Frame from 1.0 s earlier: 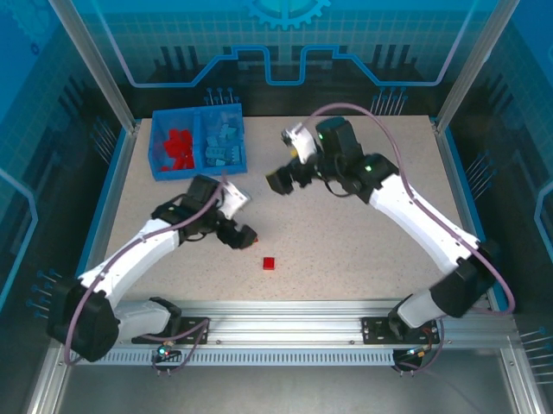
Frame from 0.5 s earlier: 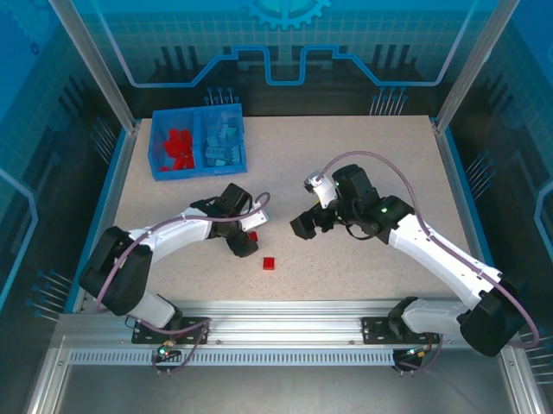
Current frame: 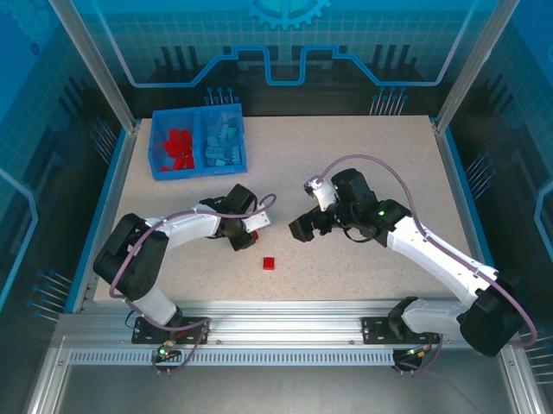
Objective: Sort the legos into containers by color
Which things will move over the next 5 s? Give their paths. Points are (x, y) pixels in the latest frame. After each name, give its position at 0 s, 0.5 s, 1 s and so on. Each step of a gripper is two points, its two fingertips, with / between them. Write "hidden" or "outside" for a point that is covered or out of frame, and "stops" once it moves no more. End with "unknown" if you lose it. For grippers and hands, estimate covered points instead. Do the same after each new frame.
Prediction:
red square lego brick: (252, 236) (253, 228) hidden (168, 158) stops
robot's left gripper: (246, 236)/(249, 241) (233, 188)/(238, 192) (165, 142)/(171, 140) (156, 154)/(167, 150) (191, 156)/(204, 153) (250, 231)/(267, 231) (260, 260)/(279, 263) (262, 264)/(271, 265) (256, 238)/(266, 238) (201, 160)/(210, 156) (168, 145)/(179, 137)
robot's right gripper: (291, 225)/(313, 209) (290, 224)/(312, 209) (291, 222)/(313, 207) (294, 219)/(317, 204) (292, 220)/(315, 206) (302, 214)/(328, 206) (306, 219)/(331, 211) (307, 220)/(332, 212) (301, 226)/(324, 217) (303, 222)/(327, 213) (308, 221)/(332, 211)

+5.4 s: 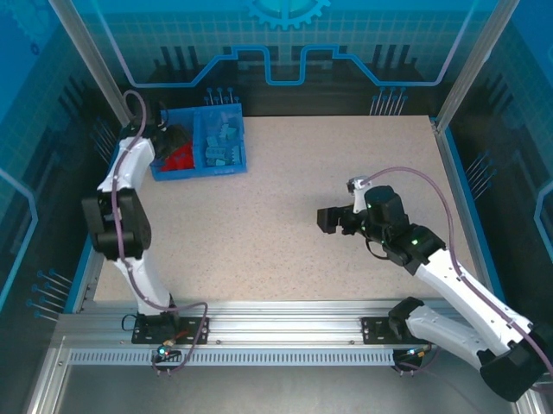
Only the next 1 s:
robot's left gripper: (170, 149)/(184, 139) (184, 188)/(210, 182) (179, 200)/(209, 198)
robot's right gripper: (321, 211)/(350, 206) (369, 184)/(401, 190) (368, 192)/(397, 192)

